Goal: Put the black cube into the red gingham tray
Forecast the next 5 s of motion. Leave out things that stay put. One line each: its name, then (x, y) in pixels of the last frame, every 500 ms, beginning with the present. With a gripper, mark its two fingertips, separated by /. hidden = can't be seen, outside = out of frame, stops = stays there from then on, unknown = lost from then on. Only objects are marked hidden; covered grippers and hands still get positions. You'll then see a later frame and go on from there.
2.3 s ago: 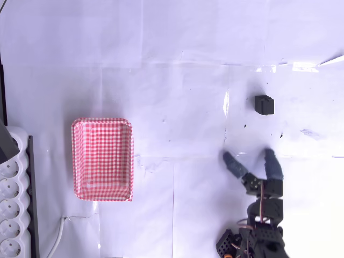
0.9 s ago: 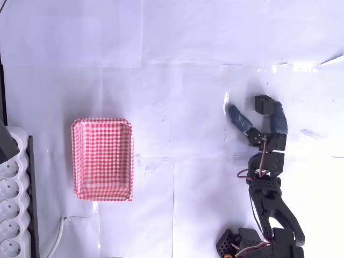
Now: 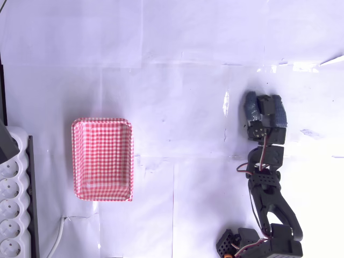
black cube: (266, 105) (267, 104) (245, 132) (194, 141) (143, 150) (103, 157) stops
robot gripper: (251, 92)/(276, 96) (254, 92)/(274, 96) (231, 131)/(250, 130) (182, 146)/(200, 139) (132, 162)/(151, 149) (105, 171)/(122, 155) (169, 155)/(179, 149) (220, 165)/(227, 164) (245, 189)/(250, 189) (243, 193)/(248, 193) (242, 193)/(248, 193)

